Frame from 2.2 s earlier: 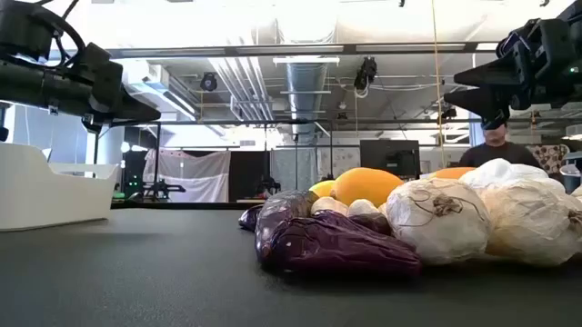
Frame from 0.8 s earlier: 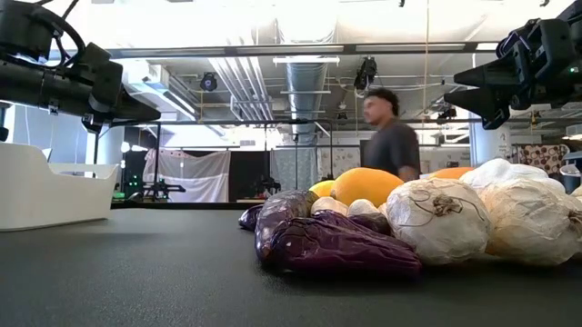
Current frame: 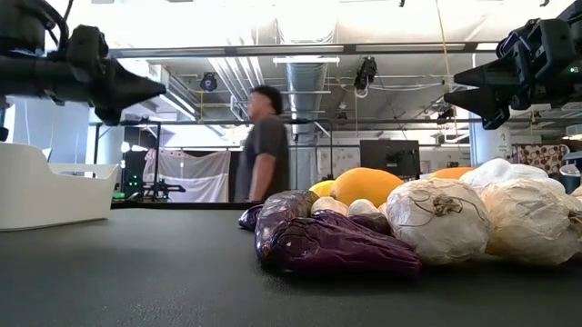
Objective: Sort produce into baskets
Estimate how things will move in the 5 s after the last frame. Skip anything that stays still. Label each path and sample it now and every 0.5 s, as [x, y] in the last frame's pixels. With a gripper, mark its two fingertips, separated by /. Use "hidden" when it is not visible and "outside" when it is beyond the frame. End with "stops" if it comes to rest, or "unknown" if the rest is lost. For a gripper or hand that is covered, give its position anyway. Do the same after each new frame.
small purple eggplant: [265, 218] [265, 218] [265, 218] [265, 218] [262, 217] [244, 214] [207, 218] [189, 219] [188, 219] [187, 219] [179, 205]
left gripper: [166, 90]/[164, 87] [178, 73]/[176, 70] [214, 75]/[211, 71] [254, 85]/[252, 80] [266, 172]/[273, 165] [256, 222]/[270, 212] [243, 204]/[249, 199] [220, 210]/[223, 206] [204, 211]/[208, 206] [200, 212]/[206, 207] [189, 203]/[197, 196]

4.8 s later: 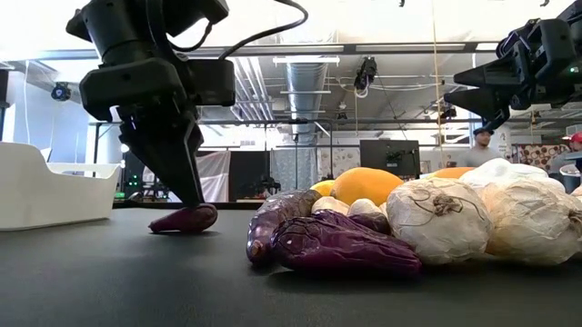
small purple eggplant: [185, 219] [170, 184] [154, 150] hidden hidden hidden hidden hidden hidden hidden hidden
long purple eggplant: [281, 222] [281, 222] [281, 222] [281, 222] [281, 222] [281, 222] [281, 222] [281, 222] [281, 222] [281, 222] [250, 216]
left gripper: [196, 213]/[203, 207] [179, 186]/[188, 178] [162, 159]/[173, 150] [137, 161]/[151, 152] [107, 182]/[124, 174] [77, 203]/[96, 197] [131, 187]/[152, 175] [206, 163]/[229, 142] [257, 166]/[286, 143] [290, 187]/[328, 166] [271, 215]/[297, 197]

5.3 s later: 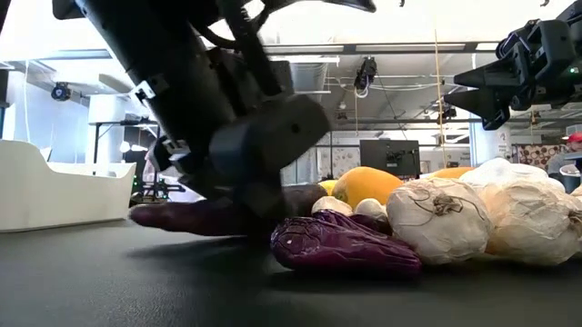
long purple eggplant: [231, 213] [166, 189] [101, 166] [62, 153] hidden hidden hidden hidden hidden hidden hidden
wrinkled purple eggplant: [342, 246] [342, 246] [342, 246] [342, 246] [342, 246] [342, 246] [342, 246] [342, 246] [359, 250] [276, 200] [168, 138]
left gripper: [259, 232]/[278, 216] [180, 206]/[198, 193] [102, 181]/[117, 170] [55, 165]/[69, 156] outside outside [317, 120]/[335, 95] [309, 168]/[313, 133] [349, 261]/[334, 223] [273, 223]/[263, 194] [168, 152]/[169, 134]
right gripper: [454, 78]/[444, 97] [454, 78]/[444, 97] [454, 78]/[444, 97] [454, 74]/[444, 94] [454, 62]/[444, 85] [454, 51]/[444, 76] [472, 34]/[447, 67] [476, 23]/[446, 61] [463, 51]/[437, 85] [461, 67]/[436, 99] [461, 79]/[437, 110]

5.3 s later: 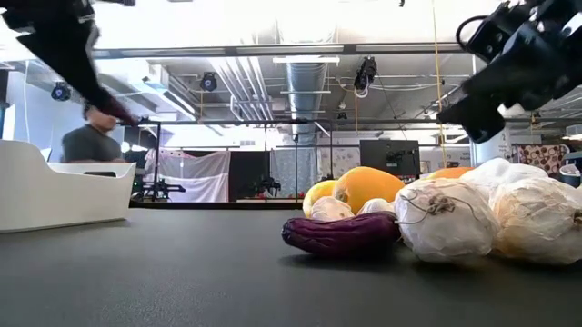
golden yellow lemon: hidden hidden hidden hidden hidden [419, 157] [446, 132] [463, 146] hidden hidden hidden
left gripper: [105, 110]/[113, 98] [27, 168]/[40, 160] [12, 196]/[36, 189] [80, 133]/[88, 127] [176, 70]/[192, 64] [200, 94]/[216, 91] [214, 116]/[223, 114] [210, 117]/[217, 113] [211, 115]/[218, 111] stops
right gripper: [461, 86]/[437, 116] [447, 137]/[425, 147] [442, 164]/[419, 165] [449, 189]/[417, 183] [453, 211]/[426, 205] [421, 169]/[417, 156] [442, 144]/[451, 135] [455, 163]/[470, 155] [448, 173]/[471, 167] [441, 182]/[473, 179] [436, 147]/[454, 138]

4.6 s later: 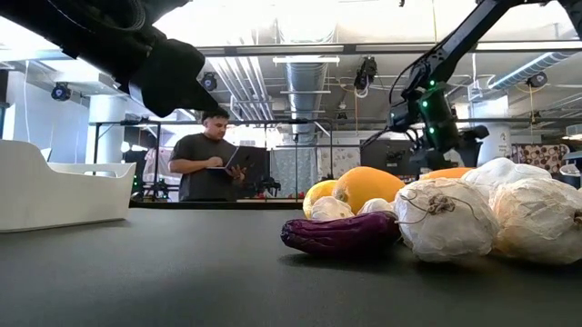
small yellow lemon: hidden hidden hidden hidden hidden [396, 147] [458, 149] [464, 162] hidden hidden hidden
right gripper: [440, 184]/[473, 182] [429, 146]/[442, 138] [389, 138]/[384, 136] [395, 189]/[370, 184] [399, 196]/[382, 190] [398, 158]/[402, 149] [452, 157]/[467, 150] [454, 173]/[479, 165] [451, 178]/[479, 173] [442, 141]/[430, 133] [447, 133]/[440, 125]

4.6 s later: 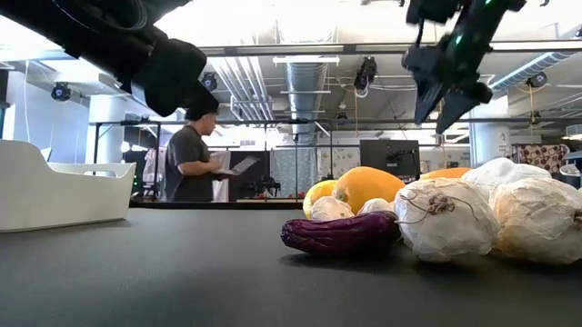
orange citrus fruit: [457, 192] [457, 192] [457, 192] [457, 192] [434, 153] [449, 138] [459, 152] hidden hidden hidden hidden
right gripper: [439, 133]/[418, 124] [449, 134]/[446, 125] [454, 176]/[431, 180] [482, 216]/[458, 207] [447, 171]/[439, 159] [449, 151]/[462, 137] [451, 165]/[475, 155] [426, 156]/[436, 150] [394, 125]/[377, 117] [372, 156]/[368, 148] [350, 186]/[359, 178]

